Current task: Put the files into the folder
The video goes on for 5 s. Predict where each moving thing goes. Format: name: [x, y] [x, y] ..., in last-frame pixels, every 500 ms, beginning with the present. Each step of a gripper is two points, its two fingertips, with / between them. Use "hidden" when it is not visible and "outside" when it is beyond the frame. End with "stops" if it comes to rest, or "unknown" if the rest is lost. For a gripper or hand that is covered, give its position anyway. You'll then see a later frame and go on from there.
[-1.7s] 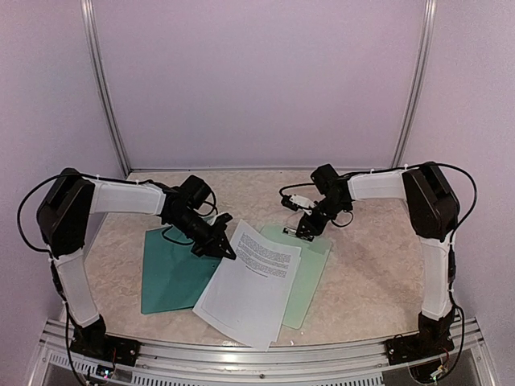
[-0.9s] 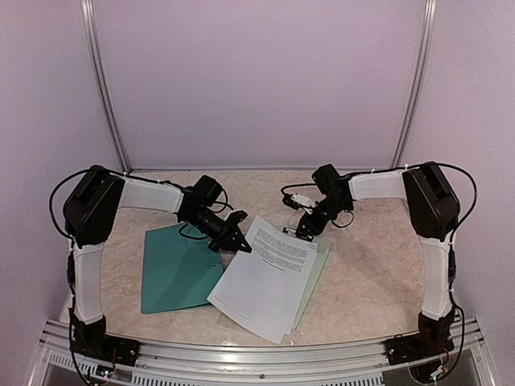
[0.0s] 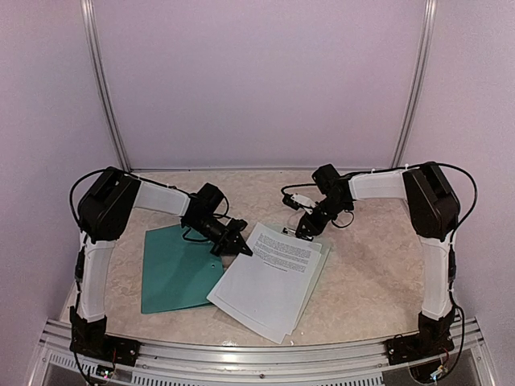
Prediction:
robot's right gripper: [297, 235]/[299, 232] [297, 235]/[299, 233] [299, 234]/[299, 234] [293, 224]/[301, 215] [297, 232]/[305, 221] [299, 235]/[305, 227] [300, 231]/[301, 229] [299, 232]/[301, 229] [297, 225]/[306, 215] [295, 234]/[302, 225] [297, 239]/[301, 233]

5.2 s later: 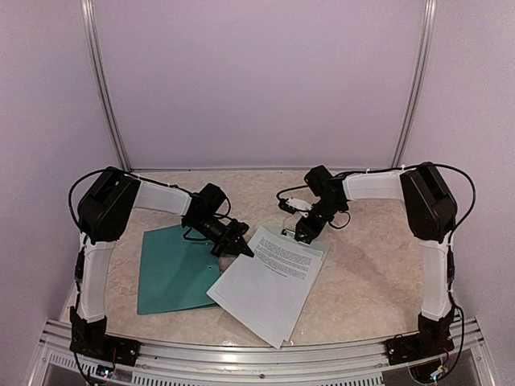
robot's right gripper: [297, 239]/[300, 234] [297, 238]/[299, 234] [297, 237]/[299, 234] [296, 236]/[298, 234] [296, 236]/[296, 236] [294, 231]/[302, 222] [295, 235]/[303, 226] [296, 235]/[300, 230] stops

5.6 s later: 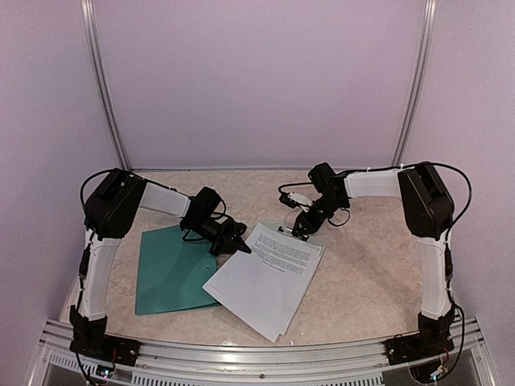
robot's left gripper: [250, 252]/[250, 252] [248, 248]/[248, 248] [247, 244]/[247, 244] [247, 243]/[247, 243] [247, 246]/[247, 246] [253, 246]/[253, 246] [247, 248]/[247, 248] [246, 247]/[246, 247] [252, 241]/[252, 241] stops

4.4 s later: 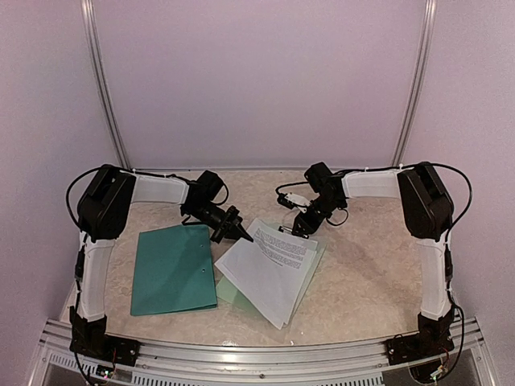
stack of printed white papers: [268, 269] [267, 270] [266, 271] [266, 272] [265, 274] [265, 274] [264, 274] [263, 274] stops
robot's right gripper: [294, 234]/[296, 231] [294, 234]/[296, 231] [293, 233]/[293, 232] [292, 235]/[295, 230] [285, 228]/[292, 217] [287, 235]/[291, 229] [290, 236]/[293, 231] stops

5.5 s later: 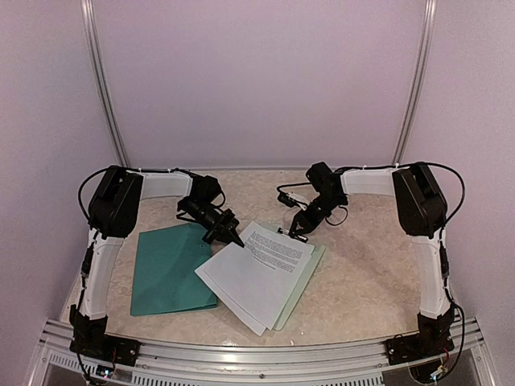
stack of printed white papers: [257, 274] [258, 274] [258, 273] [258, 272] [259, 271] [259, 270] [259, 268] [259, 265] [261, 260] [265, 255] [266, 256]
robot's left gripper: [243, 247]/[243, 247] [241, 248]/[241, 248] [243, 246]/[243, 246] [246, 244]/[246, 244] [247, 245]/[247, 245] [248, 242]/[248, 242] [249, 240]/[249, 240] [249, 236]/[249, 236] [250, 234]/[250, 234] [256, 228]/[256, 228] [257, 227]/[257, 227]

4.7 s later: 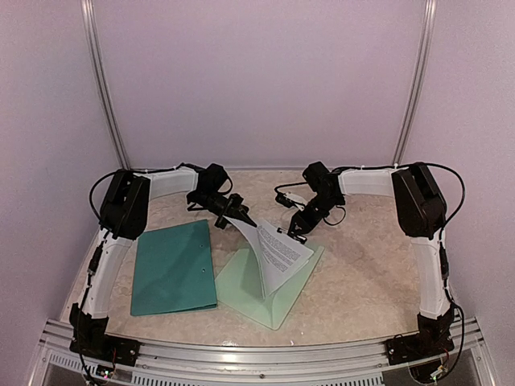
stack of printed white papers: [266, 253] [266, 258] [269, 258] [270, 260] [271, 262] [273, 258] [271, 258] [266, 267] [262, 276] [256, 277] [249, 279]
robot's left gripper: [256, 227]/[256, 227] [260, 229]/[260, 229] [262, 230]/[262, 229] [262, 235]/[262, 235] [266, 233]/[266, 233] [263, 230]/[263, 230] [258, 225]/[258, 225] [259, 235]/[259, 234] [249, 248]/[252, 245] [242, 249]/[242, 249] [239, 244]/[239, 244]

